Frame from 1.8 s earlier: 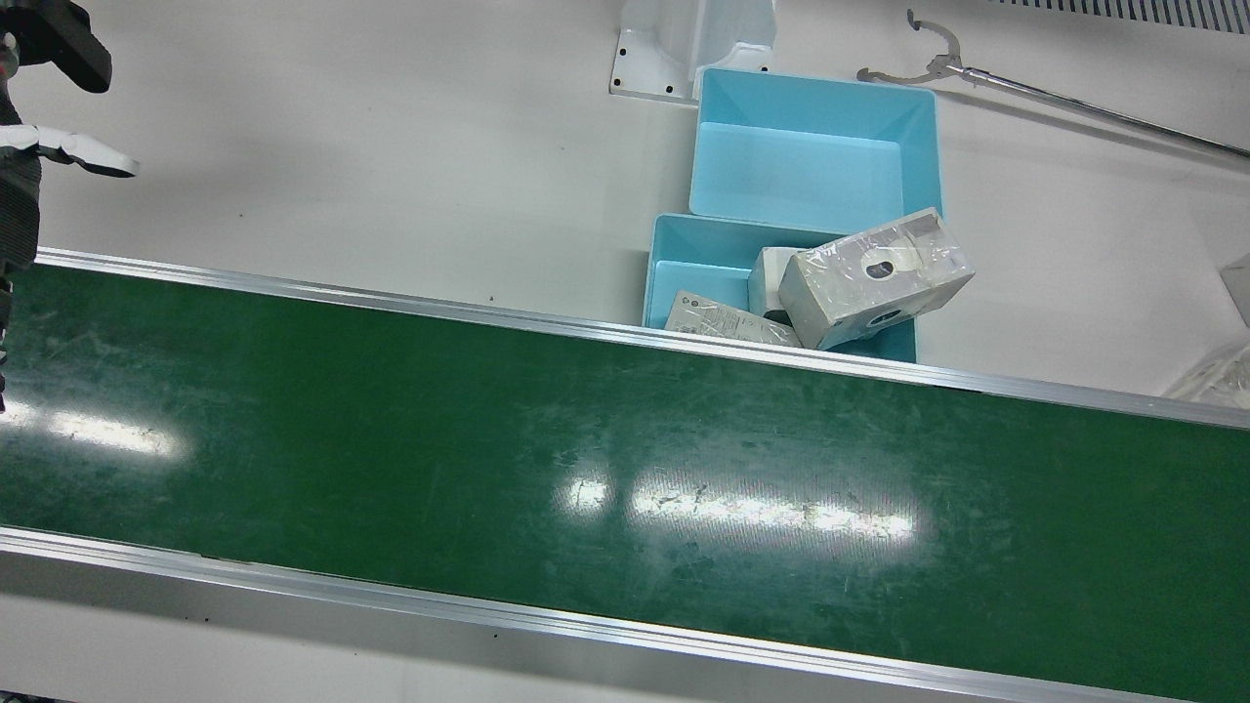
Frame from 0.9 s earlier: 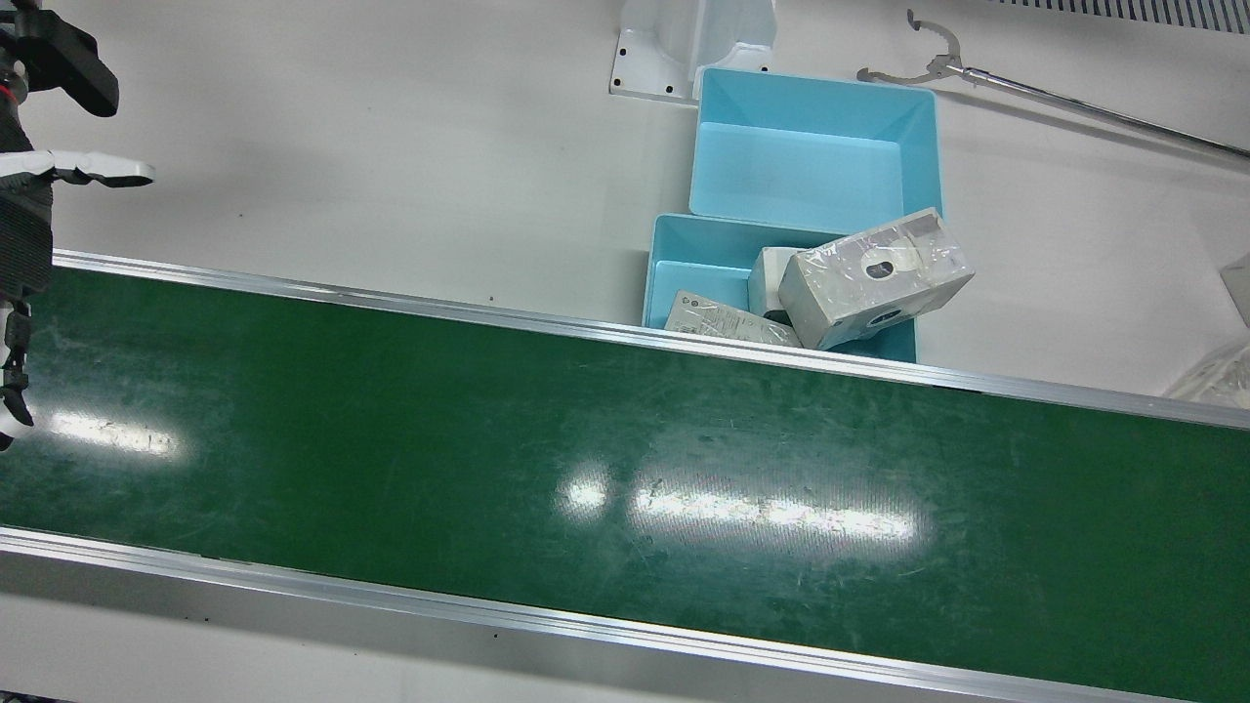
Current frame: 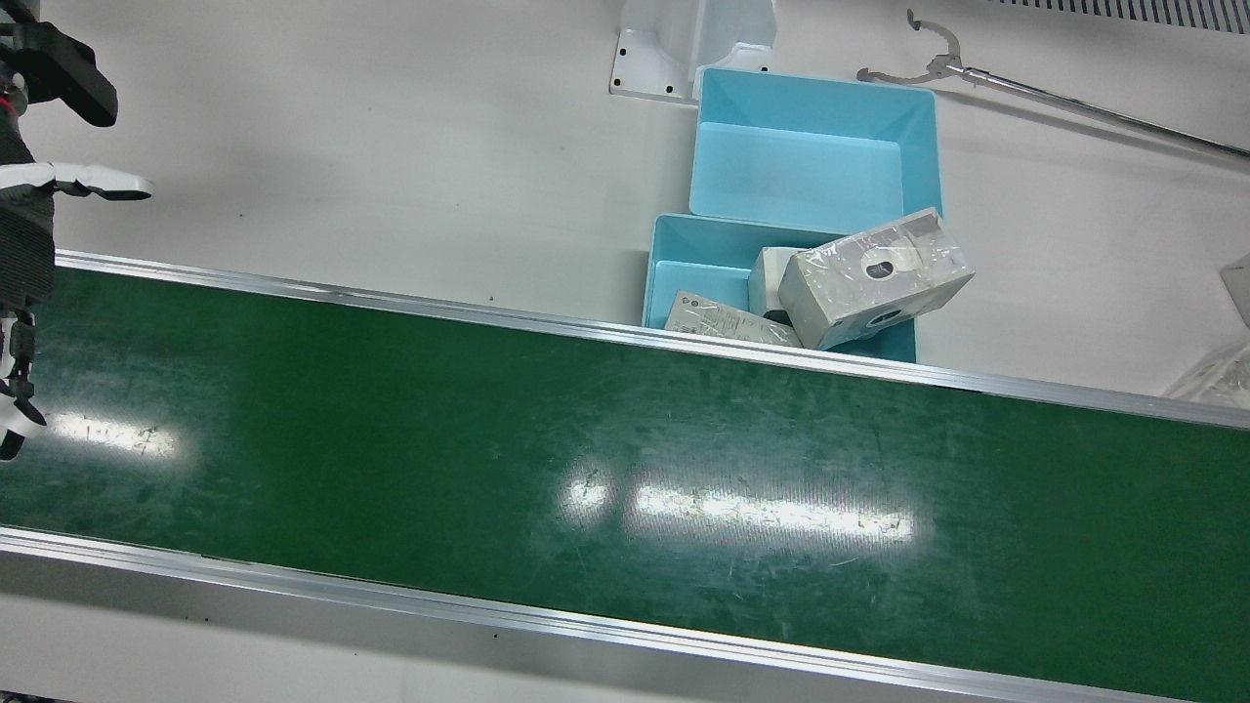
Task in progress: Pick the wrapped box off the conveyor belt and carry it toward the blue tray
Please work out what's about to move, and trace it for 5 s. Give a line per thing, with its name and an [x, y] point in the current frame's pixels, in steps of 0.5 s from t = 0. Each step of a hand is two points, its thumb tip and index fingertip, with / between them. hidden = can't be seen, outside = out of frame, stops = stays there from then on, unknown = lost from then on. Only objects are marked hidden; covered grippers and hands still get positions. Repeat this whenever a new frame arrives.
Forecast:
large plastic-wrapped white box: [1226, 383] hidden hidden hidden hidden hidden hidden hidden hidden hidden [1242, 543]
metal reacher claw tool: [1035, 92] [1035, 92] [1035, 92] [1035, 92] [1027, 79] [1020, 66] [1038, 93] [1056, 120] [1074, 146] [1063, 210] [1056, 246]
five-fingered robot hand: [152, 191]/[45, 424] [141, 182]/[33, 421] [130, 172]/[20, 417] [119, 162]/[8, 414] [115, 156]/[4, 409] [111, 150]/[0, 404] stops

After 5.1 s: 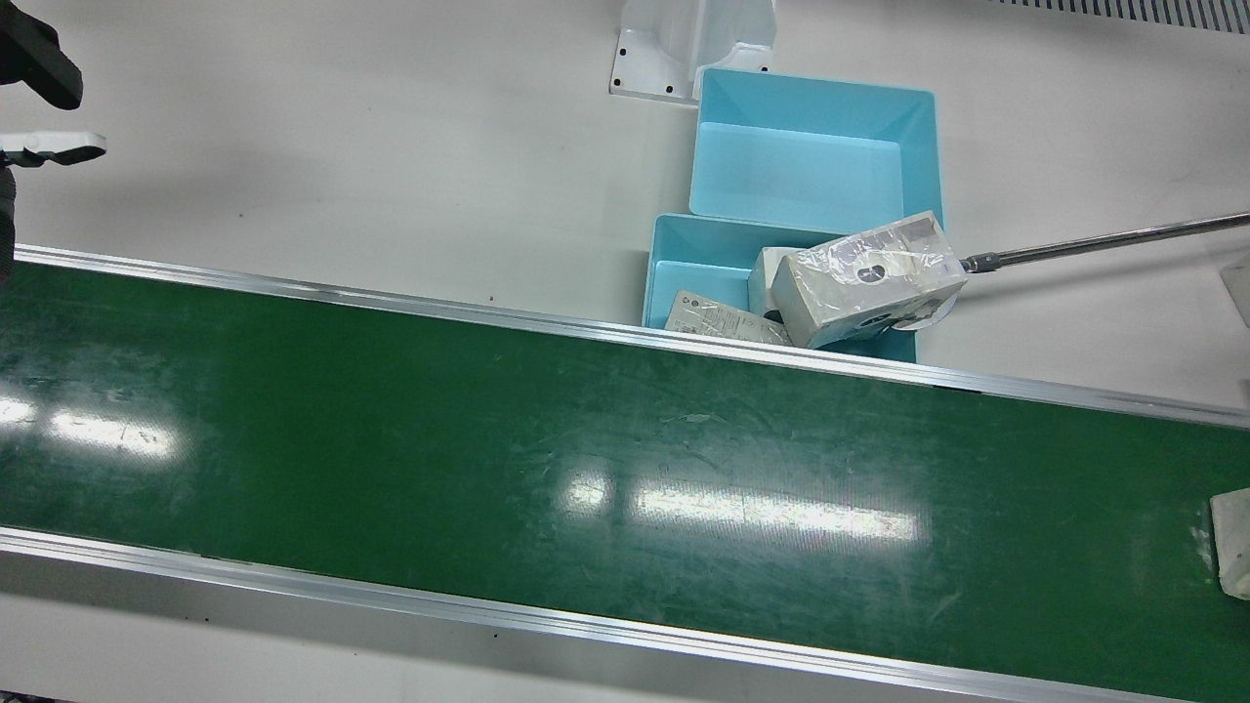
large plastic-wrapped white box: [1242, 543] [1230, 537] [1218, 531] [1204, 523] [1184, 514] [1151, 505] [1124, 498] [1090, 493] [1052, 487] [1010, 481] [967, 475]
small plastic-wrapped white box: [867, 279] [842, 246] [816, 213] [767, 199] [704, 218] [725, 255] stops
metal reacher claw tool: [1055, 252] [1028, 217] [1002, 181] [970, 167] [958, 158] [1038, 73] [1022, 75] stops
five-fingered robot hand: [106, 146]/[0, 400] [104, 146]/[0, 400] [103, 145]/[0, 399] [101, 145]/[0, 398] [103, 146]/[2, 402] [116, 161]/[11, 420] [120, 194]/[27, 438] [117, 204]/[30, 442] [111, 200]/[24, 437] stops

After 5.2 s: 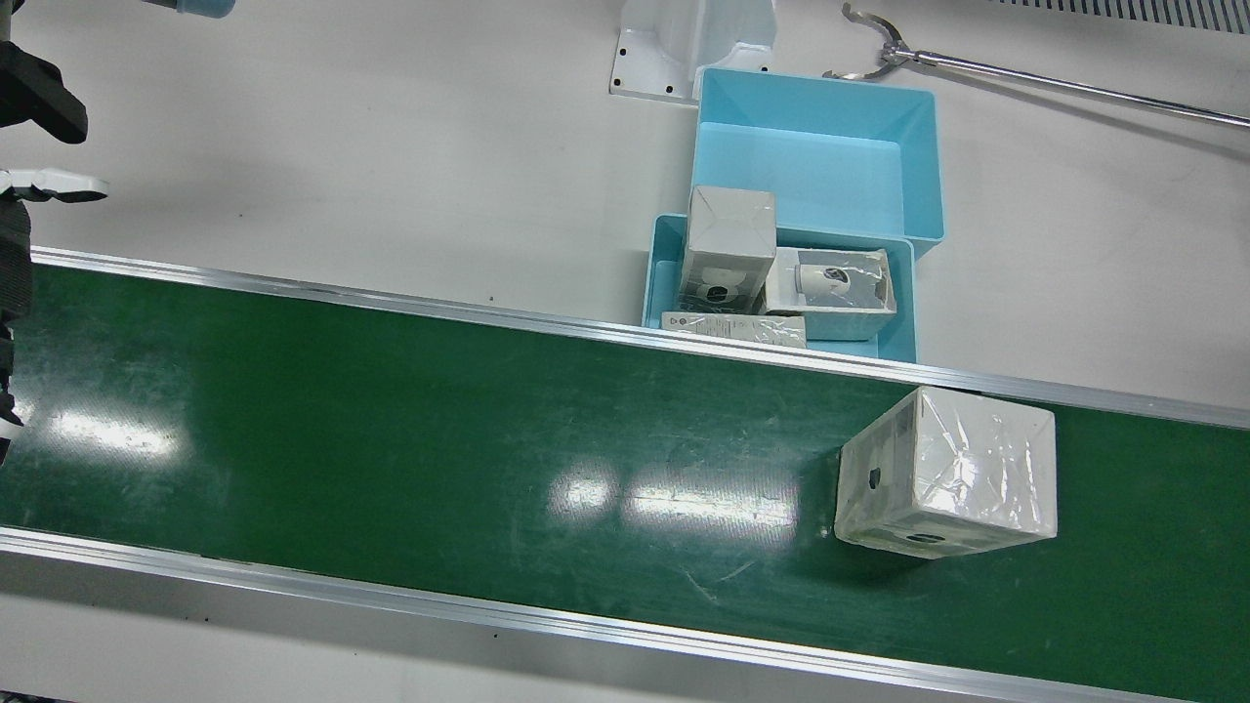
large plastic-wrapped white box: [949, 473] [904, 467] [853, 459] [812, 453] [771, 446] [730, 440] [686, 435] [643, 429] [601, 424] [561, 419] [524, 414]
five-fingered robot hand: [107, 191]/[23, 426] [109, 187]/[23, 420] [100, 186]/[10, 418] [101, 184]/[10, 419] [102, 183]/[10, 419] [105, 184]/[12, 421] [111, 197]/[25, 427] [117, 209]/[37, 434] [119, 221]/[44, 434] [113, 232]/[44, 425] [99, 230]/[31, 417]

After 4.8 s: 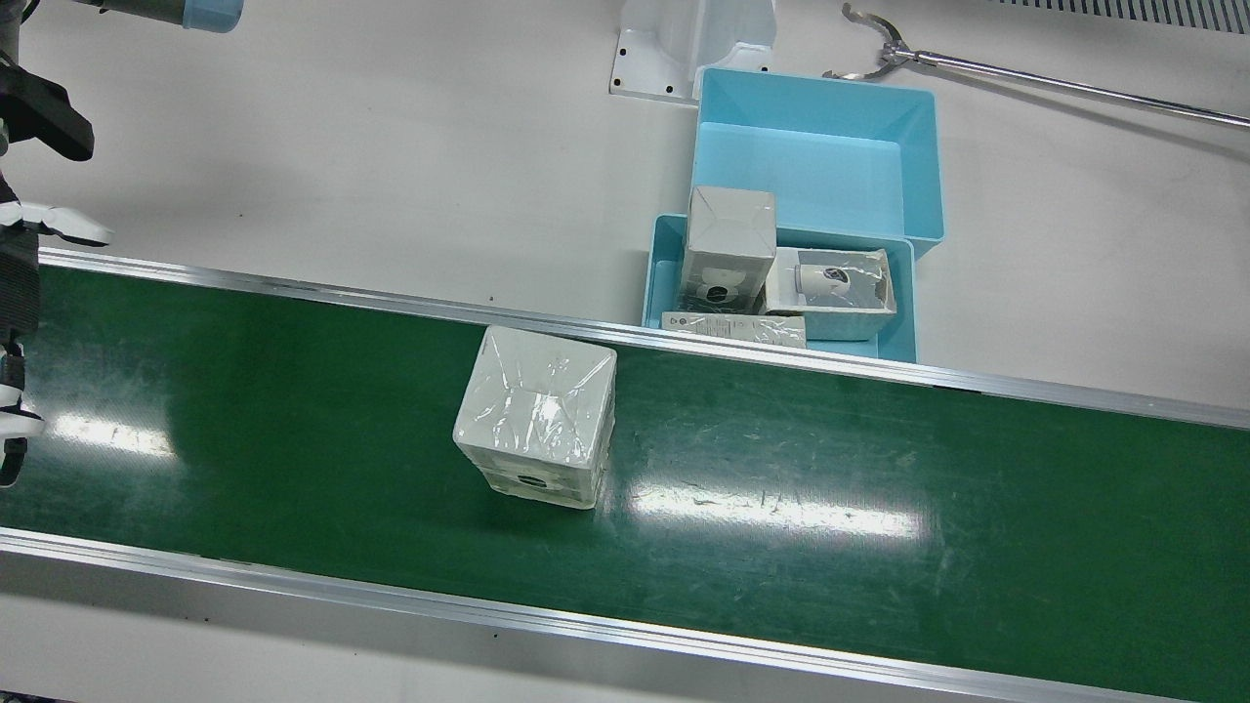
large plastic-wrapped white box: [537, 416] [504, 410] [461, 404] [418, 398] [375, 392] [330, 386] [285, 379] [281, 367] [277, 356] [274, 230] [413, 173]
five-fingered robot hand: [109, 238]/[43, 420] [84, 217]/[14, 412] [85, 204]/[11, 412] [85, 192]/[8, 412] [86, 180]/[6, 412] [167, 218]/[109, 446] [248, 256]/[213, 480] [241, 257]/[245, 459] [233, 259]/[278, 438] [202, 132]/[284, 314] [338, 77]/[411, 252]

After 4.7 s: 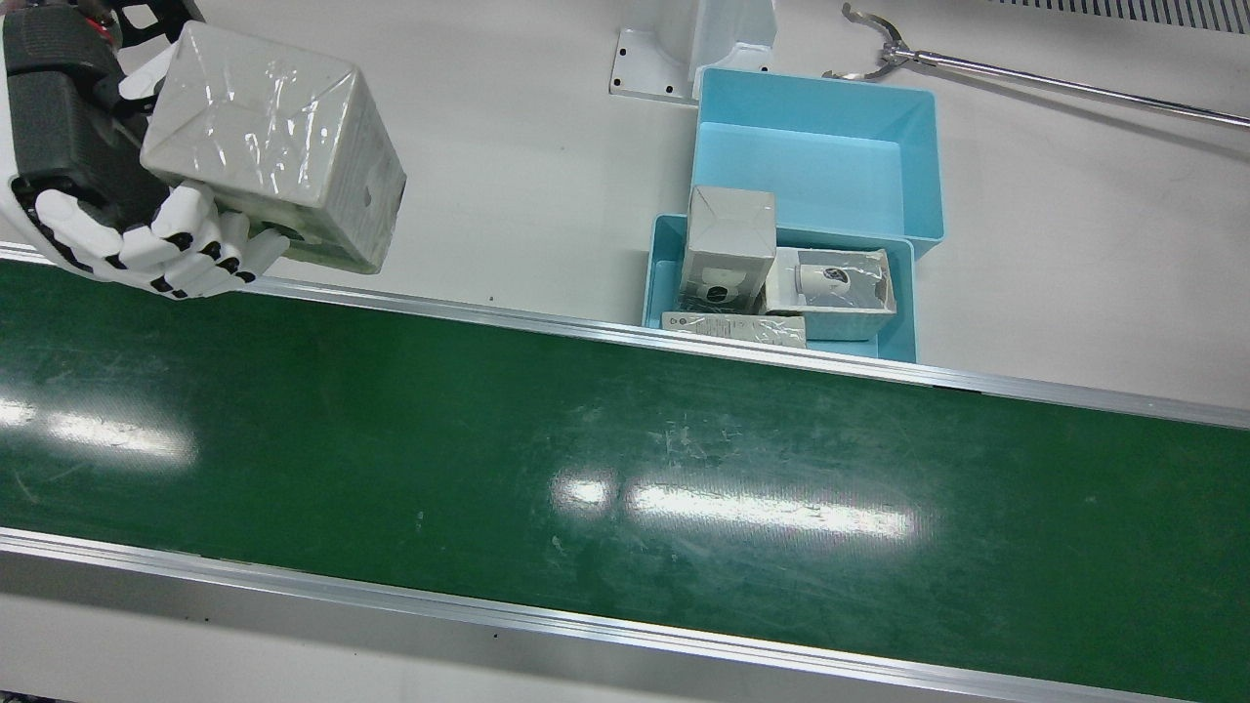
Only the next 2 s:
large plastic-wrapped white box: [273, 148] [505, 189] [737, 230] [875, 246] [920, 246]
five-fingered robot hand: [184, 47]/[279, 236] [442, 97]/[499, 262] [700, 148]/[719, 288] [811, 192]/[822, 326] [820, 217]/[838, 353]

